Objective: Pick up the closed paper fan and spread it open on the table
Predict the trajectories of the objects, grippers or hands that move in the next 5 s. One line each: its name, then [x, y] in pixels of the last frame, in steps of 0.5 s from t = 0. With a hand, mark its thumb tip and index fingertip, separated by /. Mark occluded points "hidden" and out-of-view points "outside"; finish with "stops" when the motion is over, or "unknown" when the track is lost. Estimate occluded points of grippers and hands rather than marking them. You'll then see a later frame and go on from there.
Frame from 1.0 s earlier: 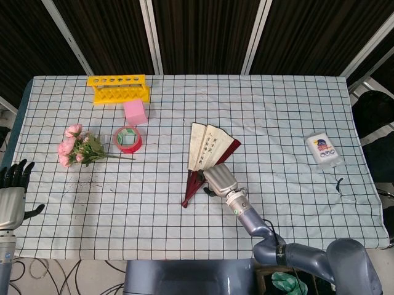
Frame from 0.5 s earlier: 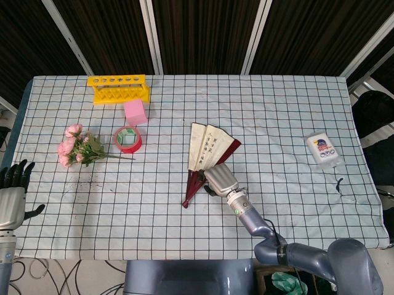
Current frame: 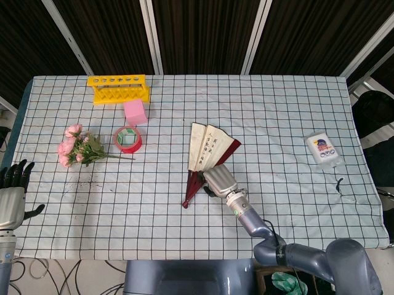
paper folding fan with red ribs: [207, 156] [209, 159] [209, 156] [205, 151] [199, 149] [193, 142] [185, 132] [176, 130] [174, 130] [179, 129] [186, 127]
left robot hand: [44, 205]/[33, 163] [44, 205]/[33, 163] [44, 205]/[34, 163] [47, 203]/[36, 161] [53, 199]/[41, 155] [73, 185]/[62, 139] [114, 170]/[110, 133] [147, 158]/[145, 131] [158, 151]/[154, 133] [149, 145]/[147, 132] [134, 140]/[134, 133]
right robot hand: [204, 187]/[202, 181] [204, 187]/[202, 183] [200, 180]/[198, 175] [194, 166]/[192, 161] [189, 150]/[186, 146] [186, 136]/[184, 132] [176, 123]/[175, 118] [166, 121]/[164, 116] [165, 121]/[163, 116] [179, 119]/[179, 114] [204, 115]/[203, 110]

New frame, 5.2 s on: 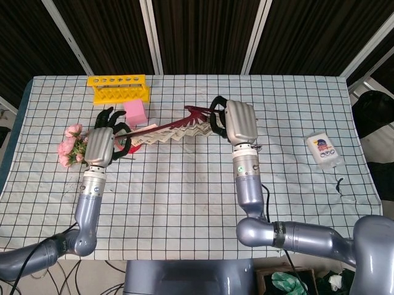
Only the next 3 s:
paper folding fan with red ribs: [189, 126] [204, 126] [217, 125] [223, 128] [214, 141] [203, 156] [202, 162]
left robot hand: [129, 139]/[129, 133] [138, 138]/[139, 133] [144, 137]/[145, 132] [148, 140]/[148, 135] [149, 148]/[151, 142] [144, 165]/[146, 156] [126, 185]/[129, 162]
right robot hand: [212, 114]/[212, 109] [233, 115]/[233, 111] [247, 116]/[246, 111] [254, 122]/[253, 117] [259, 138]/[259, 119] [268, 159]/[270, 125] [276, 173]/[279, 137]

